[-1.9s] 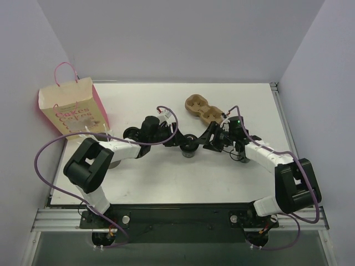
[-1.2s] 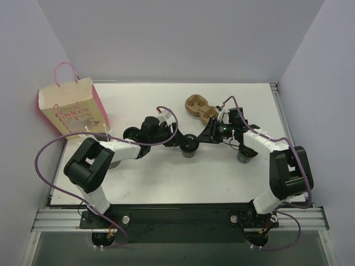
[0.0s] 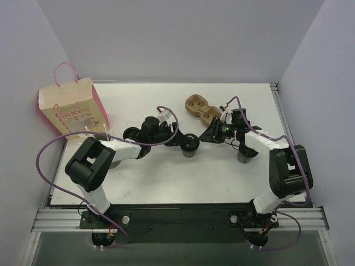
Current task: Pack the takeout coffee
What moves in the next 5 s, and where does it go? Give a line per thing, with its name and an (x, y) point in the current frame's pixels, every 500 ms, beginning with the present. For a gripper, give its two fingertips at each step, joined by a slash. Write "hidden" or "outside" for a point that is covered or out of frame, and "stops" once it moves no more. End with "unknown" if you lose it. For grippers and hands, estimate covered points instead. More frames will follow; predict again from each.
robot's left gripper: (181, 141)/(188, 141) (182, 141)/(188, 141) (182, 141)/(188, 141) (181, 141)/(188, 141) (183, 137)/(189, 139) (187, 135)/(192, 138) (189, 135)/(194, 138) (189, 136)/(193, 138) stops
robot's right gripper: (199, 138)/(202, 139) (198, 138)/(200, 140) (197, 139)/(199, 140) (197, 139)/(198, 140) (198, 142)/(202, 144) (207, 134)/(210, 136) (203, 135)/(205, 137) (202, 136)/(204, 138) (202, 136)/(204, 138) (203, 135)/(206, 138) (203, 142)/(205, 144)

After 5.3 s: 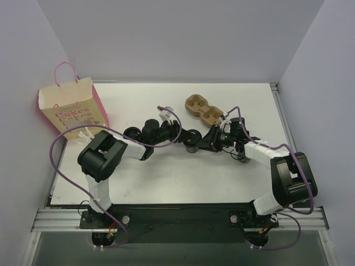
robot's right gripper: (197, 144)/(200, 147) (197, 144)/(199, 146) (198, 144)/(201, 146) (209, 128)/(212, 131) (206, 129)/(209, 132) (203, 133)/(205, 135) (202, 132)/(203, 134) stops

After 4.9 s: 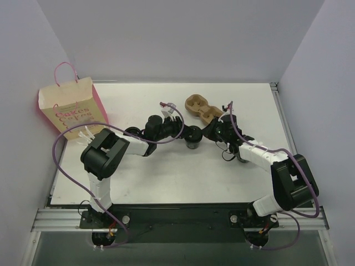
robot's right gripper: (201, 134)/(203, 135) (201, 134)/(202, 135) (200, 134)/(201, 135) (201, 144)/(204, 148) (209, 140)/(214, 144) (209, 135)/(213, 138) (204, 128)/(207, 131) (204, 129)/(205, 131) stops

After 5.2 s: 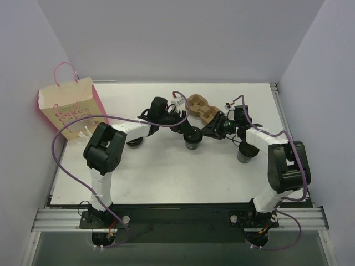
robot's left gripper: (189, 131)/(194, 133) (185, 136)/(192, 138) (184, 138)/(192, 138) (184, 134)/(193, 134) (155, 122)/(171, 125) (134, 134)/(151, 135) (127, 136)/(145, 139) stops
robot's right gripper: (201, 131)/(204, 134) (202, 134)/(206, 137) (204, 137)/(208, 140) (206, 138)/(211, 140) (193, 138)/(209, 136) (183, 143)/(199, 134) (185, 144)/(199, 134) (185, 144)/(200, 134) (184, 144)/(199, 134) (183, 145)/(196, 137) (185, 142)/(199, 137)

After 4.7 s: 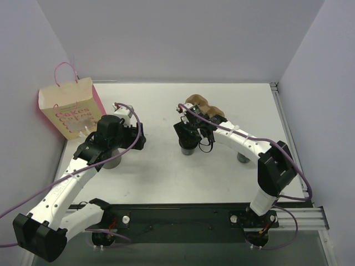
dark coffee cup with black lid: (188, 143) (206, 141) (225, 138) stops
tan and pink paper bag: (74, 108) (74, 108) (74, 108) (74, 108) (74, 108) (74, 108) (80, 106) (119, 100) (159, 94) (171, 120) (178, 136)
robot's left gripper: (127, 136)/(145, 139) (127, 136)/(145, 139) (127, 136)/(145, 139) (121, 131)/(140, 133) (89, 94)/(108, 90) (86, 88)/(99, 87) (92, 91)/(92, 91) (97, 70)/(97, 70) (153, 79)/(153, 79) (169, 116)/(169, 116) (169, 105)/(184, 113)
robot's right gripper: (182, 143)/(196, 137) (200, 140)/(215, 137) (221, 134)/(237, 135) (219, 130)/(239, 133) (212, 129)/(233, 128) (204, 134)/(224, 131) (203, 135)/(223, 131) (204, 134)/(223, 131) (216, 131)/(236, 128) (223, 136)/(244, 134) (218, 136)/(238, 136)

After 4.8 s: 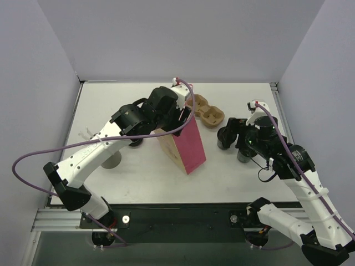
tan and pink paper bag: (178, 135) (179, 138) (180, 140) (180, 144) (179, 149) (178, 154) (180, 156) stops
robot's left gripper: (169, 118)/(183, 126) (162, 96)/(177, 105) (162, 93)/(174, 104) (175, 105)/(175, 106) (162, 115)/(162, 115) (164, 124)/(164, 124) (165, 125)/(165, 125) (165, 126)/(165, 126) stops
robot's right gripper: (220, 136)/(241, 135) (215, 137)/(235, 138) (217, 137)/(236, 137) (220, 137)/(240, 136) (228, 107)/(249, 110) (212, 100)/(226, 100) (203, 105)/(214, 104) (198, 110)/(209, 107) (201, 109)/(211, 106) (200, 112)/(211, 108) (199, 113)/(210, 109)

